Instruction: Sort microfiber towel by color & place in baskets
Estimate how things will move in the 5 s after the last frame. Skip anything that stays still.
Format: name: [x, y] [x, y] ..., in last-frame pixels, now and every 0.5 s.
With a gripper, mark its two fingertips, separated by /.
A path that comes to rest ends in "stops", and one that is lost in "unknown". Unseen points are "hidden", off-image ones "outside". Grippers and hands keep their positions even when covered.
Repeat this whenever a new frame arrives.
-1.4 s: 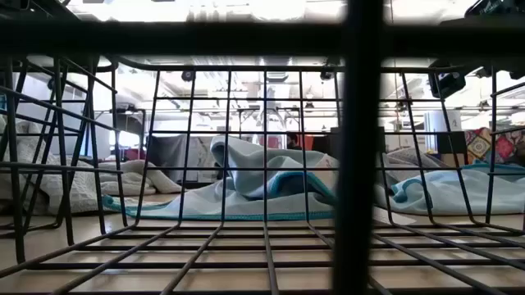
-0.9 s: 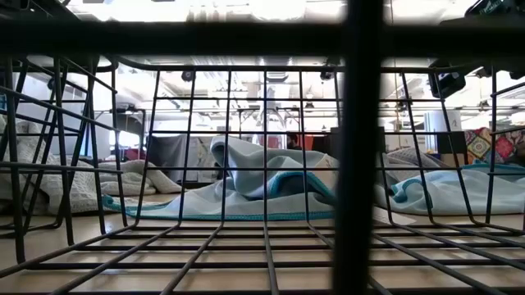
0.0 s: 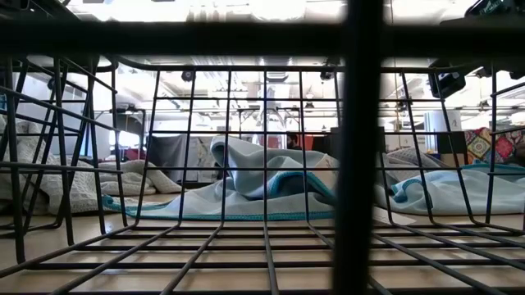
left gripper: [103, 43]/[90, 43] [103, 43]/[90, 43] [103, 43]/[90, 43] [103, 43]/[91, 43] [105, 43]/[93, 43] [121, 45]/[107, 45] [130, 49]/[115, 48] [138, 75]/[129, 73] [139, 82]/[133, 80] stops
right gripper: [427, 41]/[439, 39] [426, 41]/[438, 39] [425, 41]/[437, 39] [421, 43]/[434, 41] [415, 46]/[429, 43] [408, 53]/[422, 50] [404, 61]/[415, 63] [402, 65]/[412, 69] stops

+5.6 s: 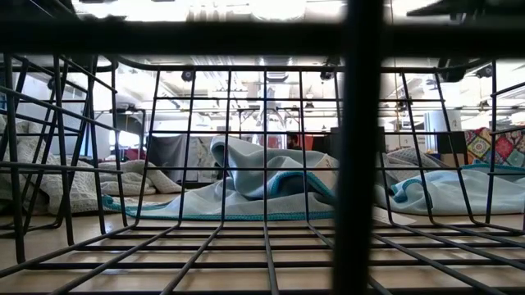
left gripper: [144, 39]/[131, 38] [111, 37]/[94, 34] [105, 40]/[88, 37] [100, 43]/[82, 39] [98, 49]/[79, 45] [103, 66]/[84, 61] [109, 93]/[92, 86] [121, 120]/[105, 111] [147, 144]/[132, 134] [147, 158]/[135, 151] [149, 170]/[139, 167]
right gripper: [406, 14]/[414, 12] [423, 10]/[427, 1] [425, 12]/[429, 9] [426, 15]/[432, 17] [421, 21]/[427, 25] [411, 28]/[417, 32] [407, 32]/[414, 34] stops

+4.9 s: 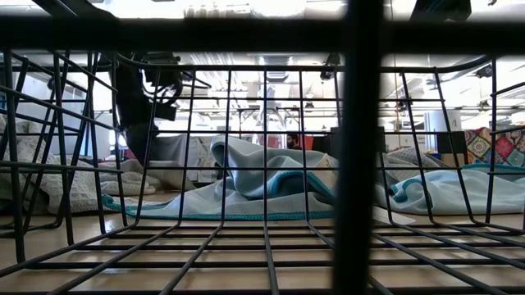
black wire basket: [305, 162] [311, 164] [318, 165] [322, 166] [322, 166] [322, 166] [322, 166] [322, 166] [326, 167] [337, 169] [343, 170]
black wire basket: [37, 143] [41, 145] [43, 146] [43, 146] [40, 146] [39, 146] [39, 146] [36, 145] [32, 142] [28, 135] [25, 131]
left gripper: [149, 169]/[139, 166] [147, 173]/[138, 171] [144, 175]/[137, 174] [143, 175]/[135, 174] [141, 175]/[134, 174] [142, 175]/[134, 174] [150, 170]/[141, 168] [149, 171]/[140, 169] [146, 174]/[136, 172] [153, 172]/[139, 170] [167, 171]/[154, 169]

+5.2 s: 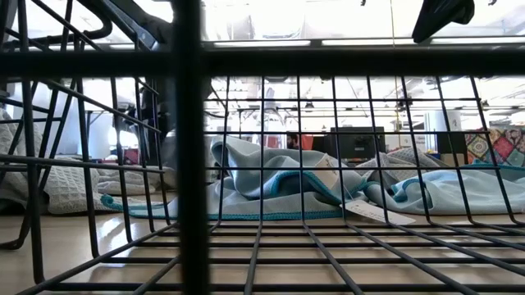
left gripper: [174, 170]/[161, 169] [179, 168]/[166, 167] [179, 168]/[166, 167] [181, 164]/[168, 162] [183, 160]/[170, 158] [184, 159]/[172, 155] [183, 166]/[170, 162] [183, 173]/[167, 169] [182, 175]/[165, 171] [182, 175]/[163, 170] [179, 174]/[156, 169]
right gripper: [413, 39]/[419, 43] [416, 40]/[422, 43] [416, 40]/[422, 43] [420, 45]/[427, 47] [424, 49]/[432, 51] [428, 53]/[436, 54] [429, 54]/[437, 56] stops

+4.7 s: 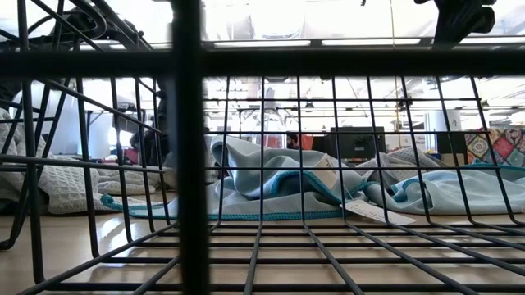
black wire basket: [345, 170] [350, 171] [355, 171] stops
gray waffle-weave towel: [131, 180] [131, 180] [131, 180] [131, 180] [146, 172] [185, 147] [189, 121] [154, 100] [129, 72] [95, 75] [51, 115]
left gripper: [182, 175]/[162, 170] [177, 173]/[152, 168] [172, 171]/[142, 166] [169, 170]/[141, 166] [177, 150]/[172, 148] [203, 92]/[198, 90] [185, 54]/[179, 52] outside outside outside outside
right gripper: [431, 56]/[439, 57] [432, 56]/[440, 58] [433, 57]/[441, 59] [433, 57]/[441, 59] [433, 57]/[441, 59] [433, 57]/[441, 59] [432, 57]/[441, 59] [429, 55]/[437, 57] [448, 76]/[455, 77] [472, 107]/[478, 107] [477, 118]/[483, 118]

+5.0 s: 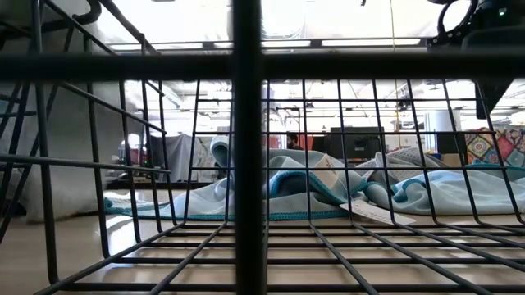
gray waffle-weave towel: [51, 115] [29, 131] [26, 125] stops

